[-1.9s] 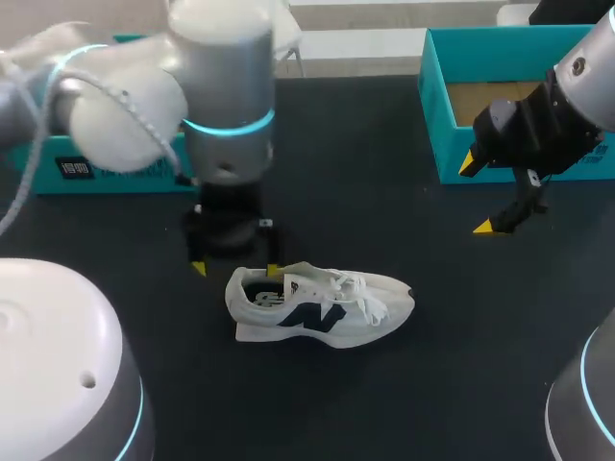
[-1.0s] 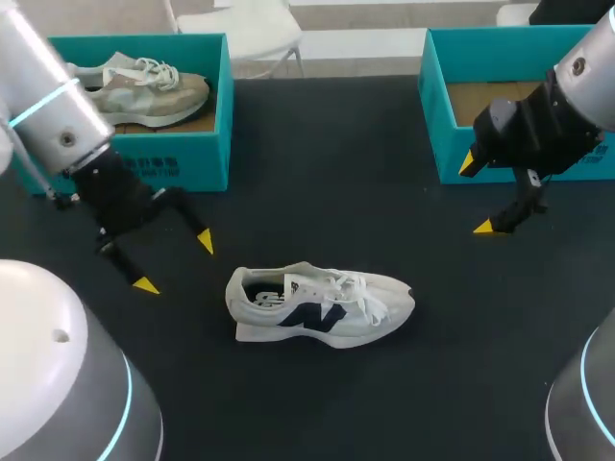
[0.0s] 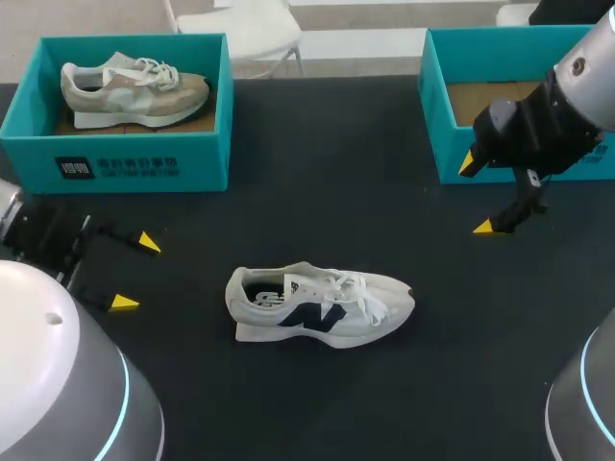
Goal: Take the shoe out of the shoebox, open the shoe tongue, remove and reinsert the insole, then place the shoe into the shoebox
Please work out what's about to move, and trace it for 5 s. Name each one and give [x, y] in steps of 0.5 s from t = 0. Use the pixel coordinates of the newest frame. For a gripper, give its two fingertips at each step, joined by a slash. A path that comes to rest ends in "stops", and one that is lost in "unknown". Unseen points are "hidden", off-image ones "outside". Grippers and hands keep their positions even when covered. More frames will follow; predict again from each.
robot's left gripper: [157, 259]/[139, 306] [156, 262]/[140, 309] [167, 265]/[158, 312] [194, 282]/[190, 330] [197, 284]/[192, 332] [222, 289]/[218, 334] [245, 289]/[242, 333] [261, 291]/[260, 335] stops
robot's right gripper: [479, 234]/[465, 182] [479, 234]/[465, 182] [479, 234]/[465, 182] [479, 234]/[465, 182] [479, 234]/[465, 182] [479, 234]/[465, 182] [479, 234]/[465, 182] [479, 234]/[465, 182] [479, 234]/[465, 182] [478, 234]/[466, 182] [419, 228]/[436, 180]

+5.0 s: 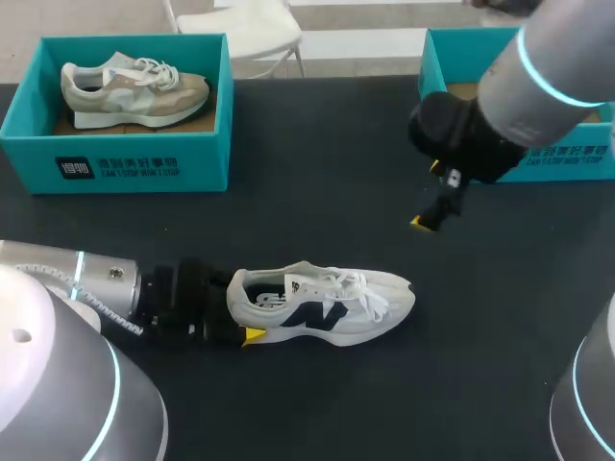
robot's right gripper: [419, 228]/[436, 180] [401, 221]/[438, 181] [385, 225]/[430, 189] [335, 247]/[388, 220] [285, 276]/[340, 253] [275, 279]/[331, 255] [276, 274]/[332, 254] [285, 280]/[340, 270] [276, 293]/[330, 278] [280, 289]/[333, 275] [280, 303]/[330, 286]

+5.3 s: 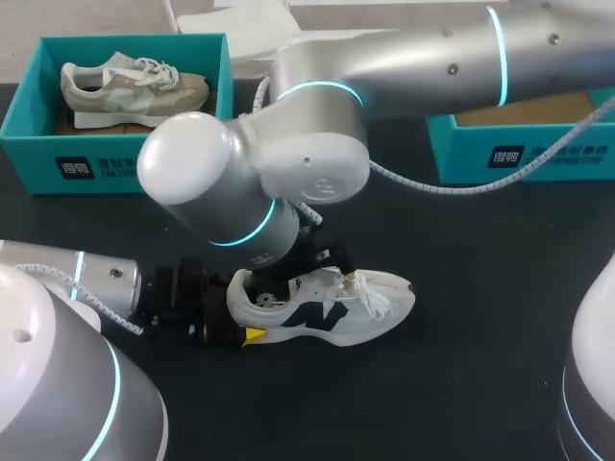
robot's right gripper: [297, 301]/[345, 282] [320, 286]/[349, 273] [351, 273]/[352, 273] [394, 268]/[395, 267] [397, 290]/[405, 289] [375, 279]/[421, 273] [319, 244]/[375, 236] [299, 261]/[348, 229] [299, 261]/[342, 222] [273, 284]/[287, 249] [270, 279]/[270, 278]

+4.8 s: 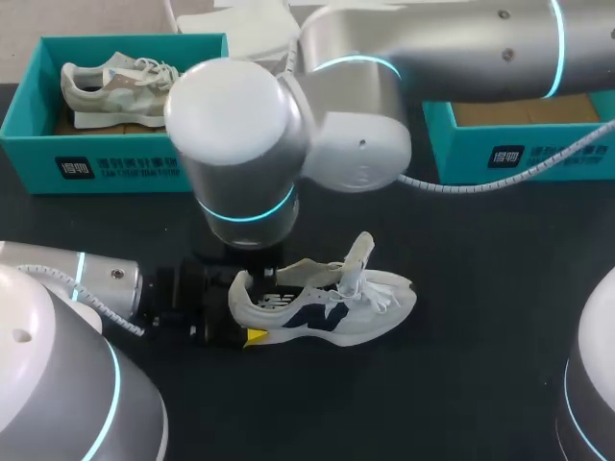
black insole with white logo: [322, 304] [322, 304] [322, 304] [322, 304] [322, 303] [322, 304] [315, 296] [305, 288] [297, 285] stops
robot's right gripper: [269, 286]/[271, 273] [271, 279]/[271, 279] [290, 295]/[290, 295] [304, 293]/[304, 289] [293, 305]/[292, 290] [298, 307]/[298, 307] [308, 276]/[308, 276] [279, 259]/[279, 259] [271, 270]/[269, 246] [282, 282]/[279, 236] [279, 283]/[282, 244]

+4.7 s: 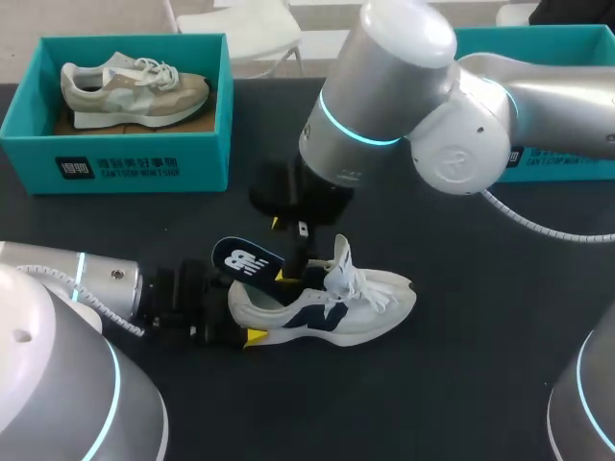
black insole with white logo: [297, 285] [297, 286] [298, 287] [298, 287] [297, 286] [290, 279] [272, 246] [258, 206] [249, 189] [249, 167] [269, 141]
robot's right gripper: [282, 282]/[279, 235] [275, 274]/[280, 242] [272, 283]/[274, 258] [269, 287]/[267, 276] [266, 285]/[263, 278] [255, 280]/[254, 279] [229, 229]/[229, 228] [227, 189]/[227, 187] [229, 185]/[230, 184] [212, 127]/[212, 127] [248, 99]/[248, 99]

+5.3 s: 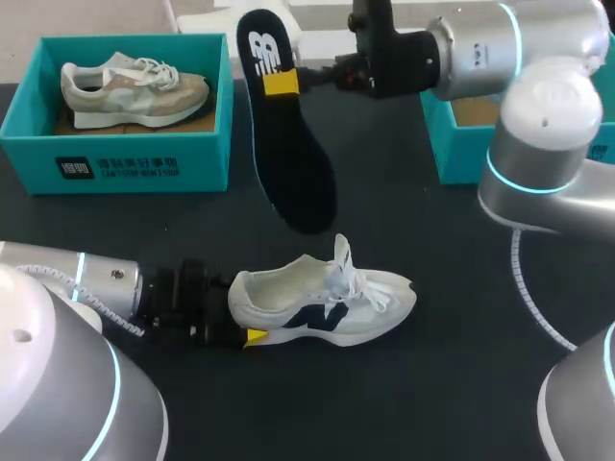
black insole with white logo: [288, 130] [306, 133] [324, 136] [343, 151] [357, 174] [358, 192] stops
robot's left gripper: [263, 296]/[266, 336] [263, 296]/[266, 336] [263, 296]/[266, 336] [263, 296]/[266, 336] [263, 296]/[266, 336] [263, 296]/[266, 336] [263, 296]/[266, 336] [263, 298]/[265, 337] [260, 293]/[262, 336] [246, 287]/[242, 330] [238, 275]/[231, 320]
robot's right gripper: [263, 90]/[263, 90] [272, 92]/[272, 91] [289, 81]/[289, 81] [331, 96]/[331, 97] [340, 119]/[340, 120] [338, 137]/[338, 138] stops

